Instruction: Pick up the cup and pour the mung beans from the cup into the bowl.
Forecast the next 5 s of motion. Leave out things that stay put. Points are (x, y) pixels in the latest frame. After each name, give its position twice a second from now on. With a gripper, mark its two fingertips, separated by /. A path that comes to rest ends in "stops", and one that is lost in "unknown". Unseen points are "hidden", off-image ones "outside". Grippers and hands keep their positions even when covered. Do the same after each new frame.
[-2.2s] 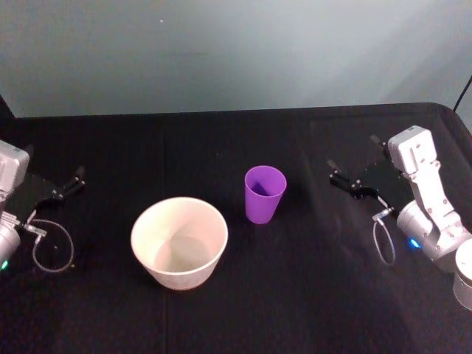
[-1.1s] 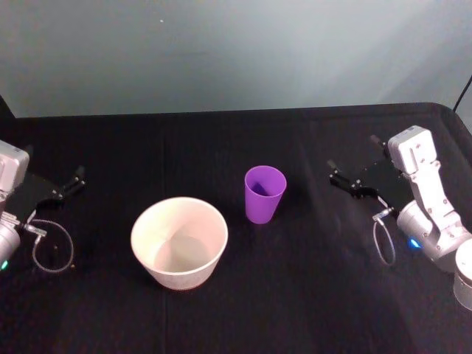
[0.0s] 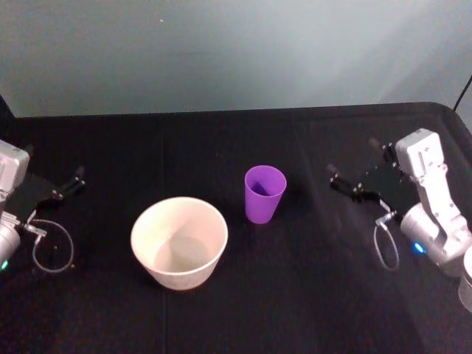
purple plastic cup: (264, 194) (264, 194) (264, 194) (264, 194) (264, 194) (264, 194) (267, 194) (269, 193) (292, 184) (314, 175) (322, 171)
robot's right gripper: (331, 167)/(370, 144) (300, 203)/(331, 177) (276, 211)/(302, 183) (257, 205)/(284, 177) (246, 202)/(272, 175) (242, 196)/(268, 170) (243, 195)/(268, 171) (247, 192)/(267, 171) (275, 172)/(296, 149) (293, 166)/(315, 141) (300, 168)/(322, 144)

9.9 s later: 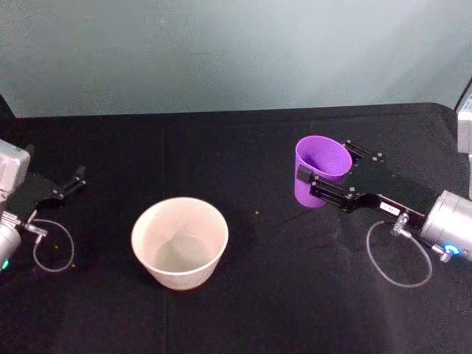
purple plastic cup: (321, 170) (321, 170) (321, 170) (321, 170) (321, 170) (321, 170) (321, 170) (321, 170) (321, 170) (321, 170) (306, 175)
robot's right gripper: (299, 168)/(321, 143) (299, 168)/(321, 143) (299, 168)/(321, 143) (299, 168)/(321, 143) (299, 168)/(321, 143) (299, 168)/(321, 143) (299, 168)/(321, 143) (299, 168)/(321, 143) (299, 168)/(321, 143) (299, 168)/(321, 143) (286, 173)/(307, 148)

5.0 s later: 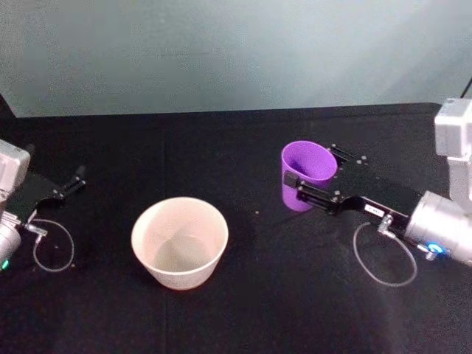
purple plastic cup: (306, 175) (271, 173) (246, 176) (229, 180) (221, 182) (218, 178) (215, 175) (209, 177) (205, 171) (211, 164) (230, 156)
green mung beans: hidden (272, 184) (254, 183) (239, 184) (230, 185) (223, 184) (216, 183) (205, 193) (189, 211) (182, 246) (182, 249)
robot's right gripper: (286, 173)/(307, 148) (250, 176)/(270, 148) (226, 184)/(246, 151) (213, 199)/(227, 161) (203, 200)/(211, 161) (206, 193)/(210, 155) (200, 194)/(197, 159) (197, 198)/(187, 168) (193, 194)/(180, 168) (200, 184)/(182, 165) (207, 172)/(185, 161)

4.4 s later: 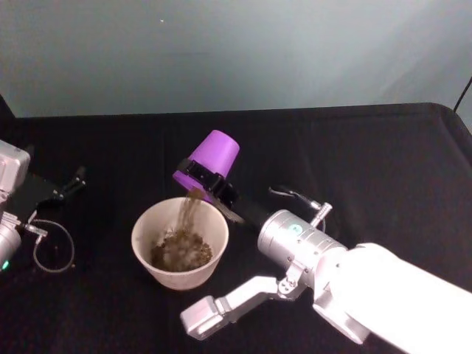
purple plastic cup: (207, 165) (226, 157) (245, 149) (269, 148) (285, 161) (277, 182) (269, 204) (265, 212) (264, 214) stops
robot's right gripper: (198, 187)/(181, 166) (206, 174)/(185, 162) (211, 170)/(200, 145) (256, 160)/(273, 122) (265, 173)/(286, 145) (256, 188)/(275, 166) (252, 204)/(269, 182) (247, 212)/(264, 188) (247, 213)/(264, 189) (245, 218)/(268, 185) (244, 215)/(269, 180)

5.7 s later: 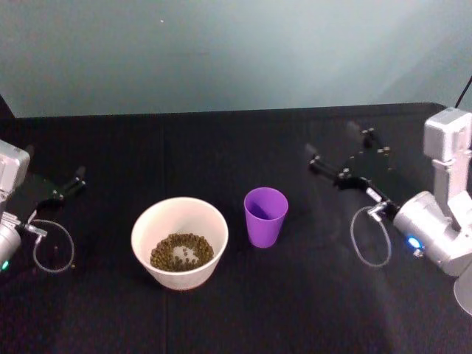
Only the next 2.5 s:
robot's right gripper: (304, 149)/(344, 127) (344, 139)/(390, 126) stops

